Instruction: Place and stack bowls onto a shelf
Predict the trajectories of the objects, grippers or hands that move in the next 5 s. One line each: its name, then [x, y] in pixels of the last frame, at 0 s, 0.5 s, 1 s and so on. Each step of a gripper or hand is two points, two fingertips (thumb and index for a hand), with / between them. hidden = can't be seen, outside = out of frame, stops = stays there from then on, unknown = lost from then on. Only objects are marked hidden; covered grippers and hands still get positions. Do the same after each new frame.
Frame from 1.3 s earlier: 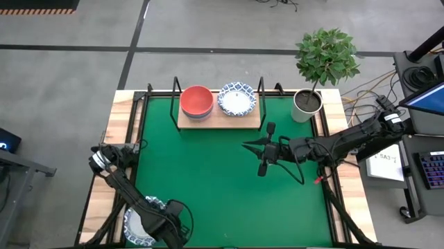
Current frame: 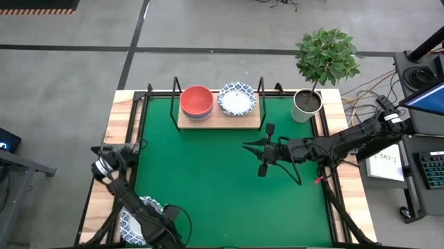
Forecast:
blue patterned bowl: [142, 221] [159, 209] [188, 178] [218, 142] [232, 117] [237, 99] stops
robot's left gripper: [157, 223]/[164, 230] [160, 229]/[160, 230] [189, 198]/[189, 198] [214, 159]/[214, 159] [230, 128]/[230, 128] [235, 112]/[235, 112] [235, 107]/[235, 109] [231, 105]/[230, 111] [232, 108]/[232, 109] [234, 108]/[234, 108] [233, 113]/[233, 113]
robot's right gripper: [243, 145]/[243, 144] [243, 145]/[243, 144] [254, 144]/[254, 143] [256, 156]/[256, 155] [257, 160]/[257, 158] stops

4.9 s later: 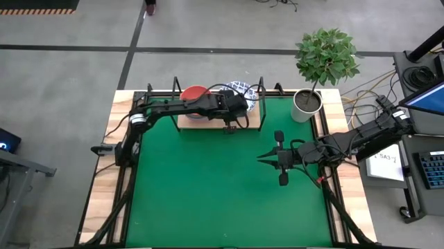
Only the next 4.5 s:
hand on the left: outside outside outside outside [148, 15]/[148, 20] [151, 29]/[150, 33] [155, 33]/[155, 37] outside outside outside
robot's left gripper: [234, 113]/[234, 113] [231, 129]/[231, 129] [199, 139]/[199, 139] [170, 136]/[170, 136] [168, 138]/[168, 138] [175, 147]/[175, 147] [176, 140]/[176, 140] stops
robot's right gripper: [258, 160]/[258, 158] [263, 156]/[263, 155] [270, 148]/[270, 147] [279, 144]/[279, 142] [286, 143]/[286, 142] [282, 152]/[282, 151] stops

